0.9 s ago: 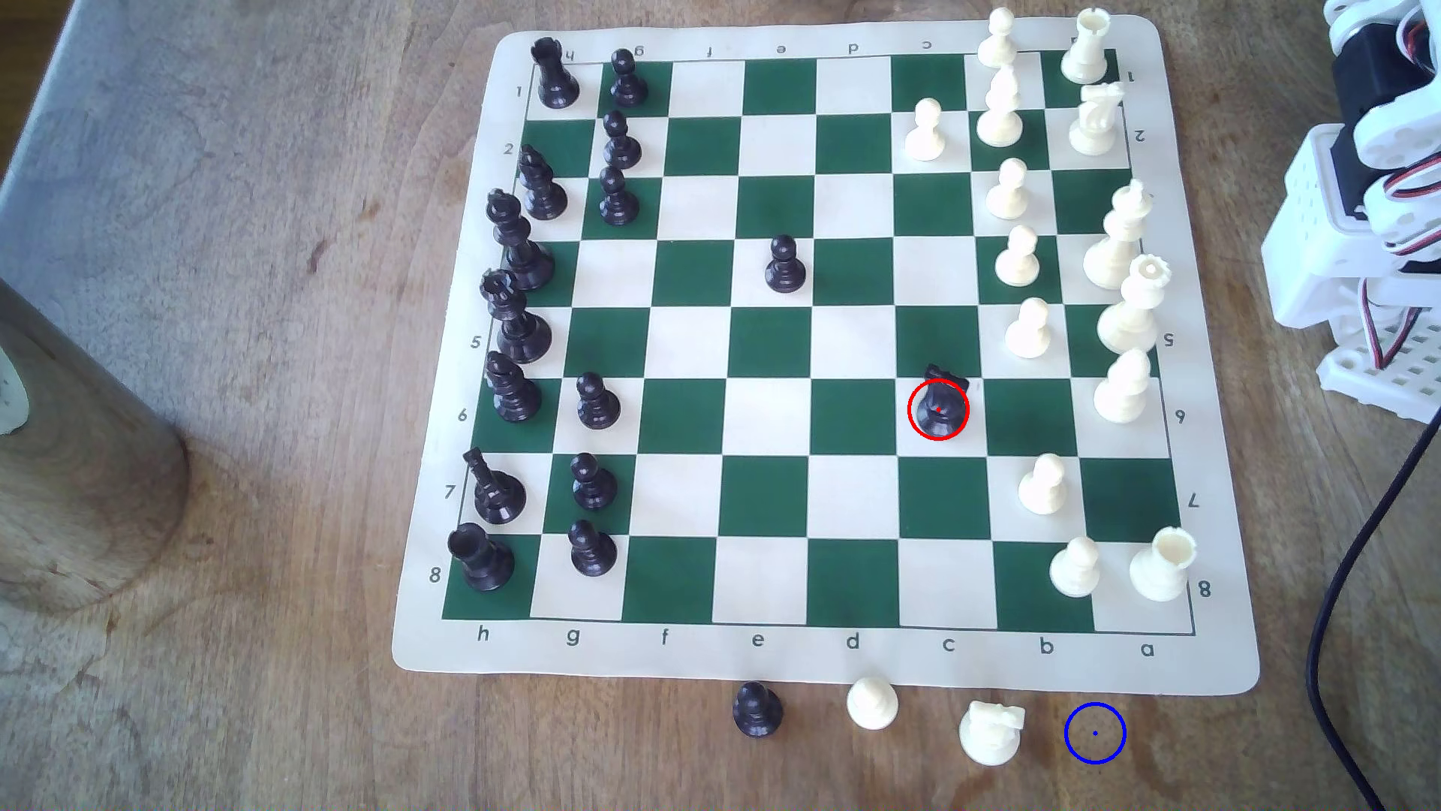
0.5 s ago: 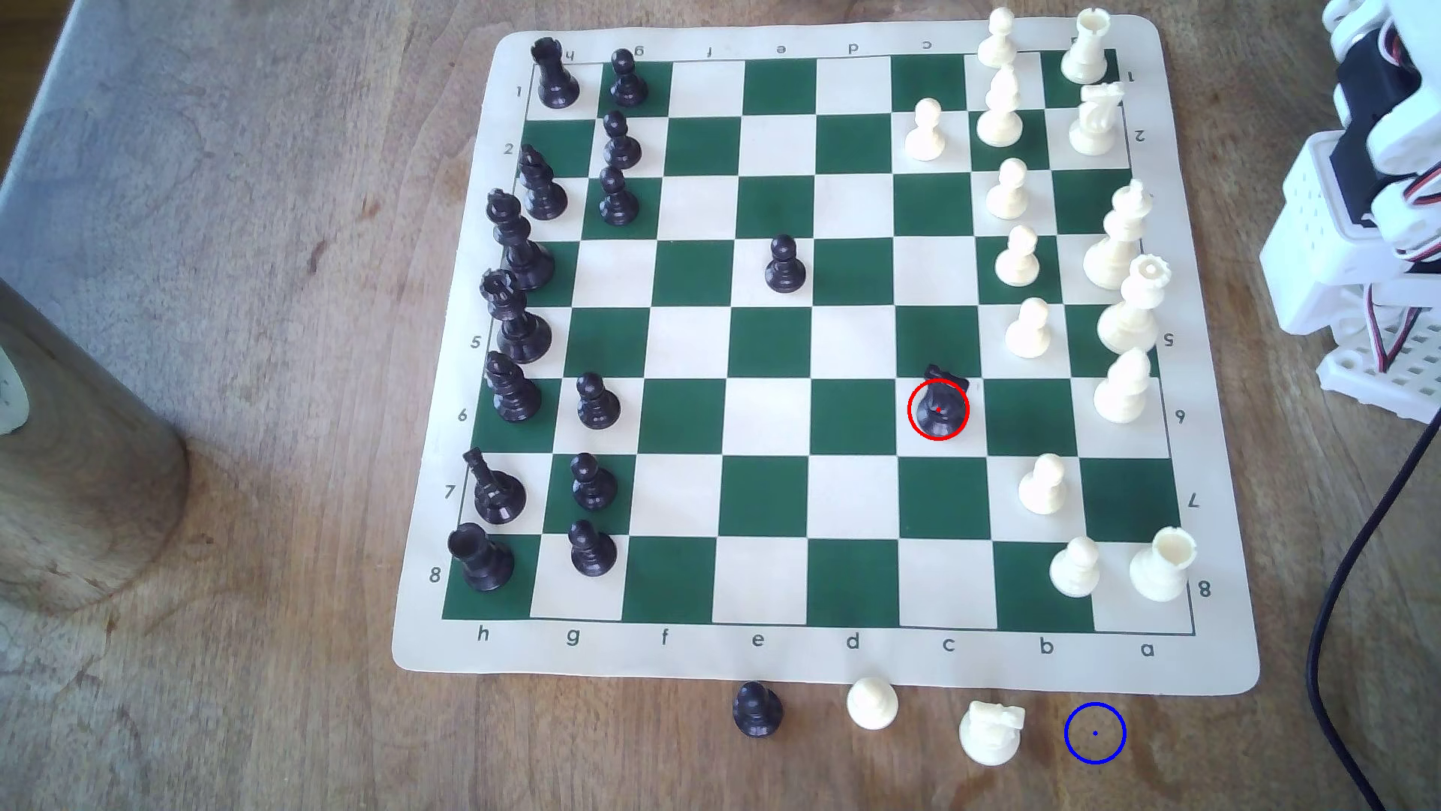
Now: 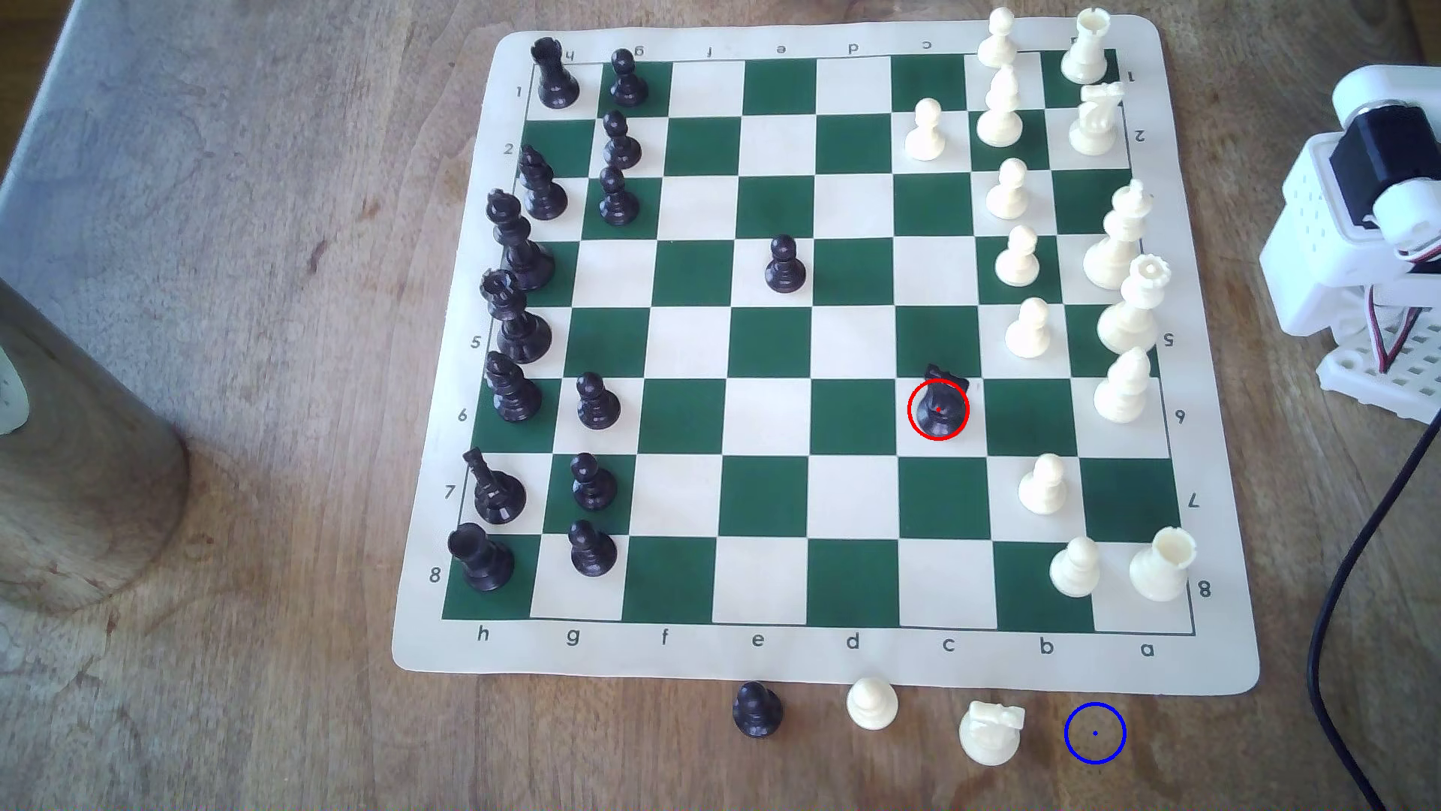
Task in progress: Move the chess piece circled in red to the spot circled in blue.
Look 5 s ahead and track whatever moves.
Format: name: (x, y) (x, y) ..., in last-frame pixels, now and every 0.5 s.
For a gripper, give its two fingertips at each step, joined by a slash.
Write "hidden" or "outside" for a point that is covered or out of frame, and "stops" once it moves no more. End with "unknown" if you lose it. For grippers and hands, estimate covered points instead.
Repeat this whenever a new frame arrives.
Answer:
black knight chess piece: (941, 403) (941, 403) (941, 403) (941, 403) (941, 403) (941, 403) (942, 404) (943, 405) (984, 463) (1034, 534) (1062, 599)
gripper: outside (1085, 64)/(1085, 63) (1030, 195)/(1031, 193) (1001, 294)/(1006, 267) (960, 346)/(969, 303) (938, 405)/(948, 362) (919, 393)/(930, 353) (914, 426)/(922, 395) (913, 422)/(915, 415) (1034, 499)/(1032, 491) (1088, 700)/(1083, 691)

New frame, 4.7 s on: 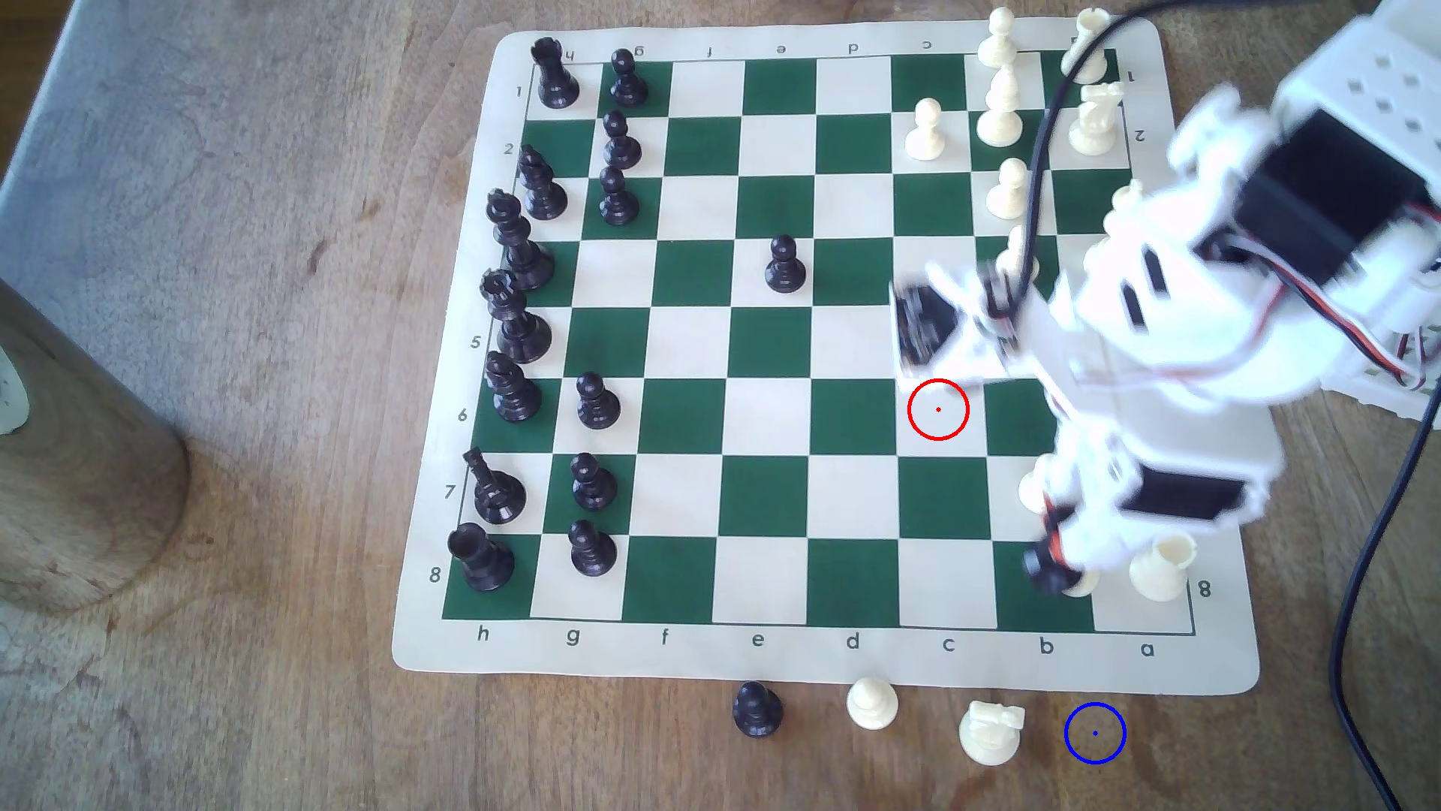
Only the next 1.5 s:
black knight chess piece: (1054, 563) (1067, 623) (1081, 682) (1092, 730)
gripper: (1057, 577)/(1053, 569) (1127, 756)/(1122, 747) (1127, 786)/(1122, 778) (1103, 771)/(1086, 743)

